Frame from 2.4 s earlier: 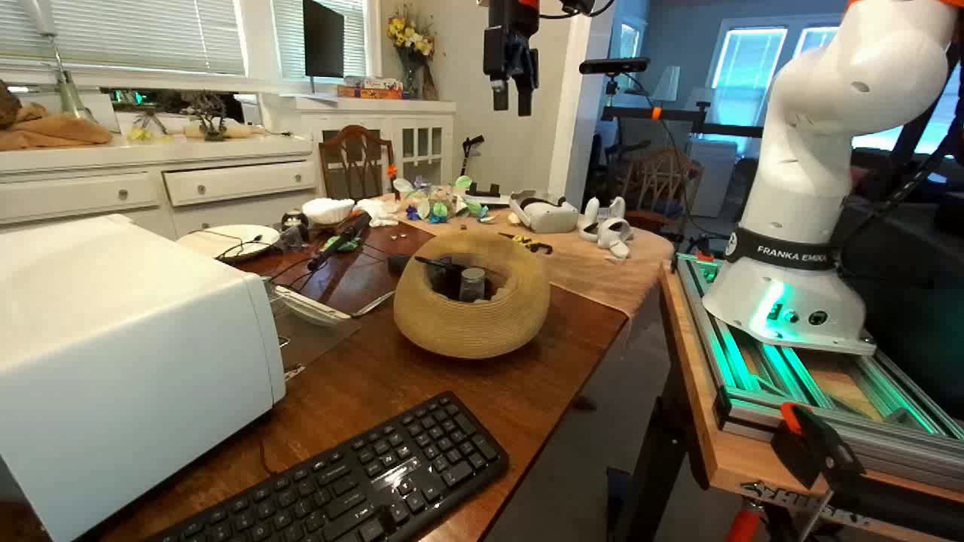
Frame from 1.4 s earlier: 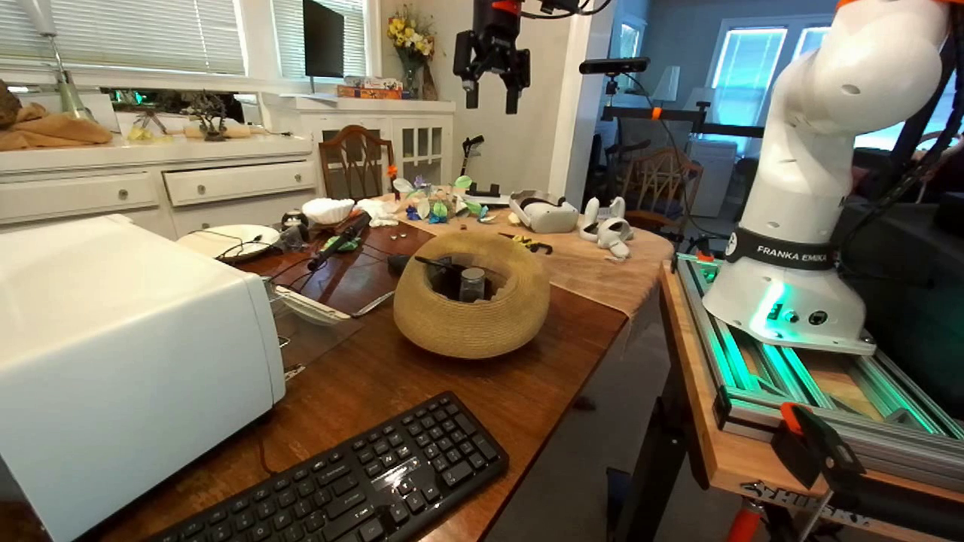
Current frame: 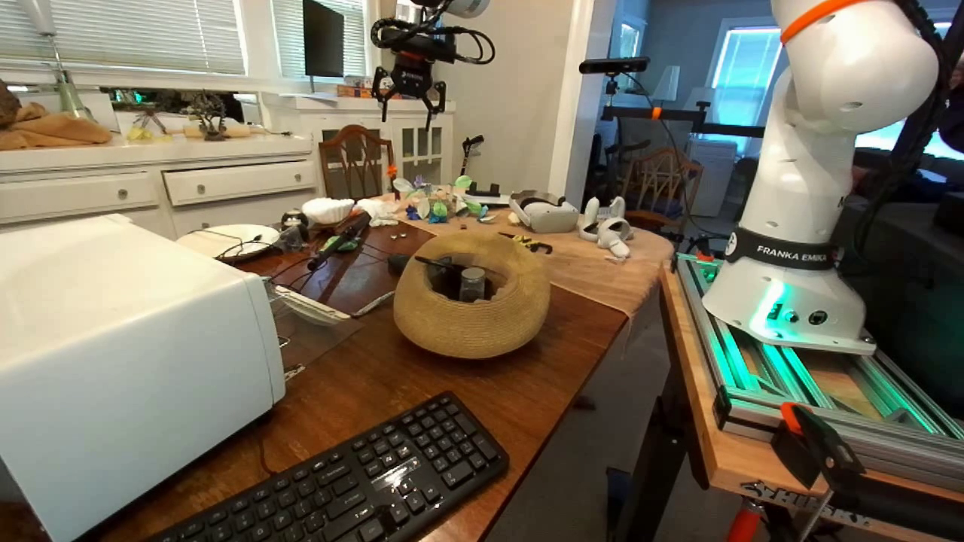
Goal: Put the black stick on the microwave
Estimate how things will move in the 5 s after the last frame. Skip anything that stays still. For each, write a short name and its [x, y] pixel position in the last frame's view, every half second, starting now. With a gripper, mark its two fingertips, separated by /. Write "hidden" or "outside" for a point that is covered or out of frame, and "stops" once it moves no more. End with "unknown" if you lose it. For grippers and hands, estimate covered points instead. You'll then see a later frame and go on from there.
gripper: [426, 130]/[386, 123] [416, 161]/[378, 151] [383, 196]/[346, 187] [368, 214]/[331, 206] [371, 211]/[335, 202] [377, 214]/[344, 206] [376, 227]/[344, 219] [374, 231]/[346, 224] [371, 234]/[348, 228] [366, 233]/[355, 230] [379, 237]/[369, 235]

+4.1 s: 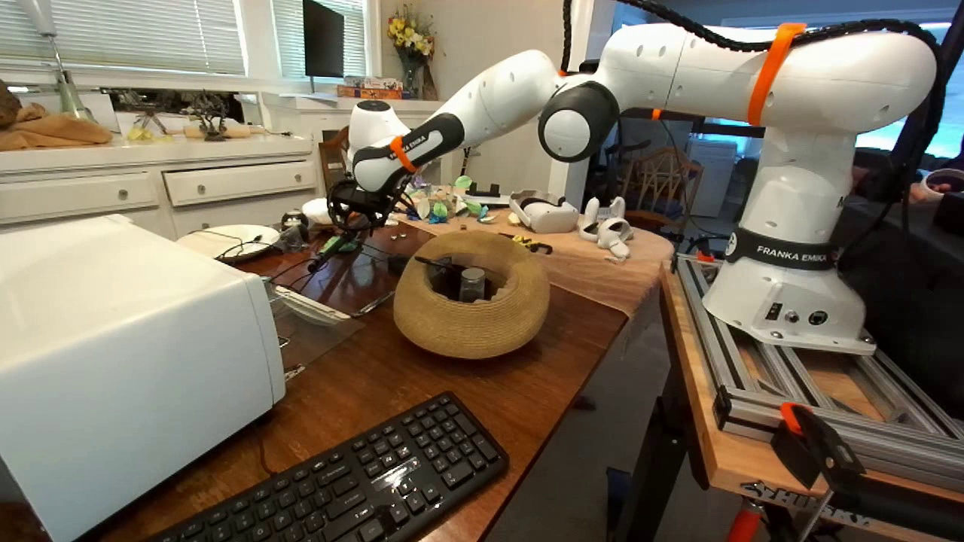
black stick: [343, 239] [351, 243] [357, 245] [357, 245] [357, 246] [360, 246] [363, 245] stops
gripper: [371, 234]/[347, 228] [372, 237]/[366, 236] [376, 232]/[360, 228] [376, 226]/[343, 218] [380, 240]/[347, 234] [385, 246]/[352, 240] [388, 249]/[356, 242] [393, 242]/[361, 237] [396, 242]/[362, 241] [395, 243]/[364, 243] [386, 248]/[375, 248]

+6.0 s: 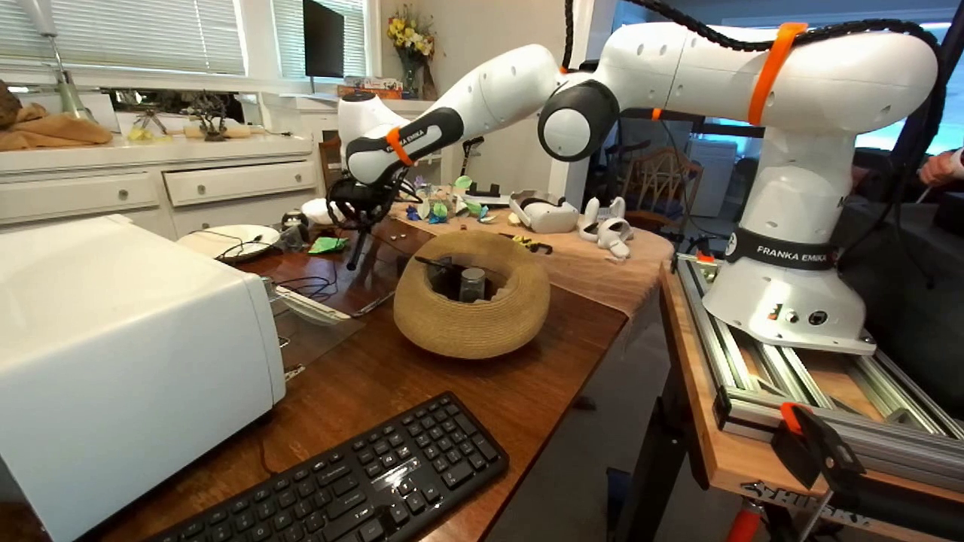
black stick: [364, 230] [360, 218] [366, 197] [362, 172] [349, 154] [325, 140] [301, 126] [281, 123] [250, 119] [150, 105] [125, 107]
gripper: [370, 231]/[362, 230] [368, 209]/[360, 209] [376, 178]/[368, 177] [375, 143]/[368, 141] [369, 134]/[362, 130] [351, 126]/[345, 120] [303, 133]/[296, 126] [297, 133]/[290, 126] [238, 135]/[228, 127] [145, 115]/[129, 105] [131, 119]/[114, 108]

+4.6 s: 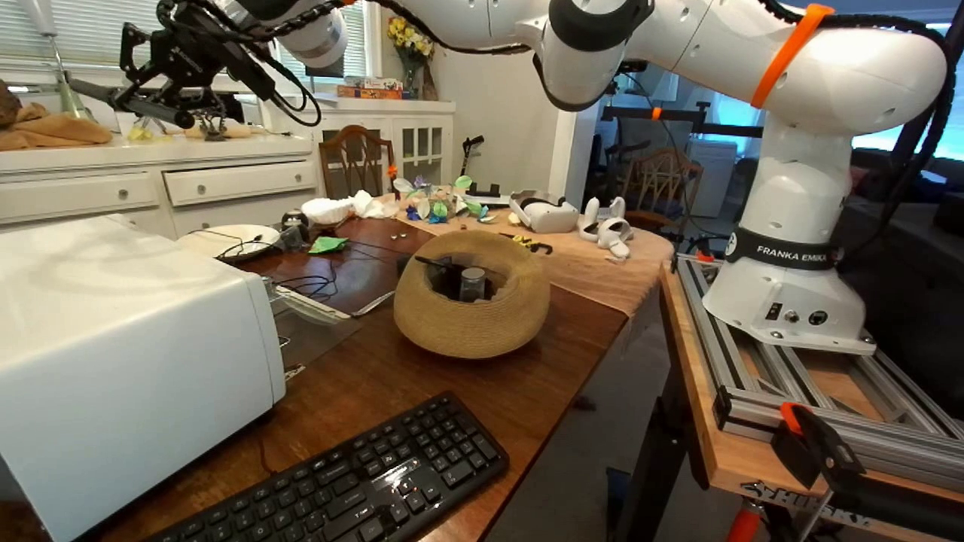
black stick: [130, 102] [124, 108] [126, 110] [76, 170] [41, 207] [37, 189] [61, 183] [101, 199] [114, 206] [103, 210] [87, 214]
gripper: [136, 113]/[120, 103] [135, 121]/[119, 111] [142, 121]/[127, 111] [79, 174]/[59, 166] [48, 217]/[25, 210] [47, 202]/[23, 195] [80, 194]/[55, 185] [125, 214]/[102, 207] [144, 220]/[122, 215] [129, 221]/[107, 218] [118, 226]/[96, 223]

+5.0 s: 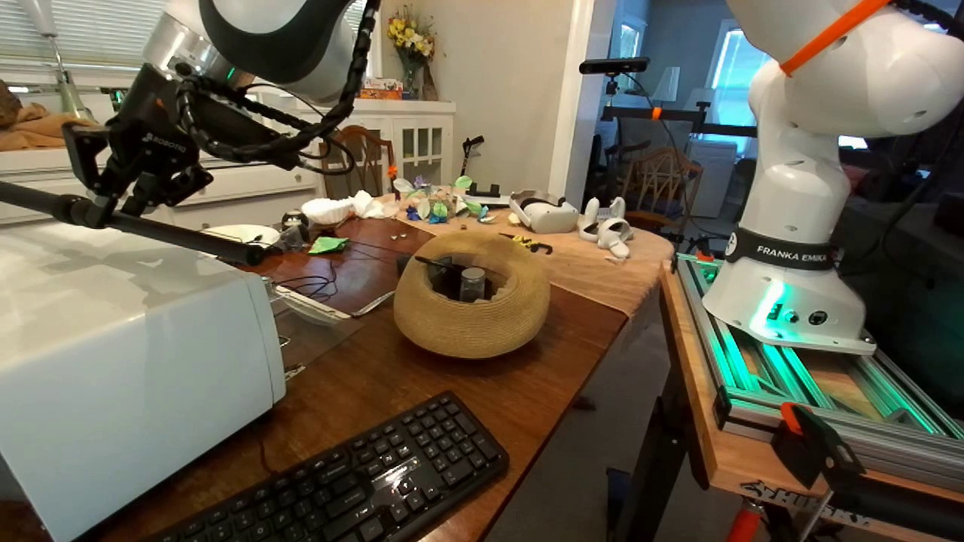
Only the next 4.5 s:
black stick: [87, 214] [97, 216] [77, 229] [101, 241] [108, 244] stops
gripper: [118, 226]/[96, 223] [130, 229]/[108, 227] [110, 242]/[85, 240] [133, 257]/[108, 256] [137, 257]/[113, 256] [164, 255]/[92, 254] [178, 239]/[78, 236] [225, 174]/[131, 170] [350, 183]/[276, 179] [365, 188]/[293, 183]

